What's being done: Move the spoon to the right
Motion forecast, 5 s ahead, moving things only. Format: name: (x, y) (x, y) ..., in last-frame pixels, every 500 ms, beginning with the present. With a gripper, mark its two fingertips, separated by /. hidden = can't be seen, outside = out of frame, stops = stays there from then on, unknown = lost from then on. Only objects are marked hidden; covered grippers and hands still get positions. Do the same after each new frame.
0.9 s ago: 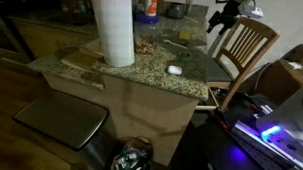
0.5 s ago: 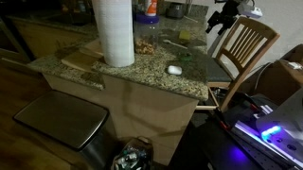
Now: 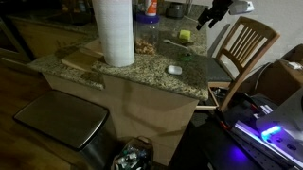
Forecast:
gripper: (209, 27)/(198, 29) (209, 25)/(198, 28) (214, 27)/(206, 29) (245, 8)/(236, 9) (233, 24)/(221, 27) (207, 34)/(195, 34) (204, 35)/(191, 37) (193, 43)/(181, 45) (189, 41)/(179, 42) (187, 41)/(179, 42) (184, 41)/(181, 41)

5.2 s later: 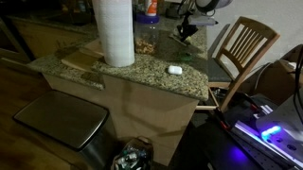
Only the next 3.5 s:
metal spoon: (182, 39) (185, 34) (195, 21) (198, 18) (195, 20) (191, 22) (189, 27) (188, 30)
gripper: (183, 41)/(182, 41) (186, 39)/(185, 39) (195, 20)/(194, 20) (199, 18)/(198, 18) (194, 20)/(193, 20) (190, 21)/(190, 21) (190, 27)/(189, 27) (190, 29)/(189, 28)

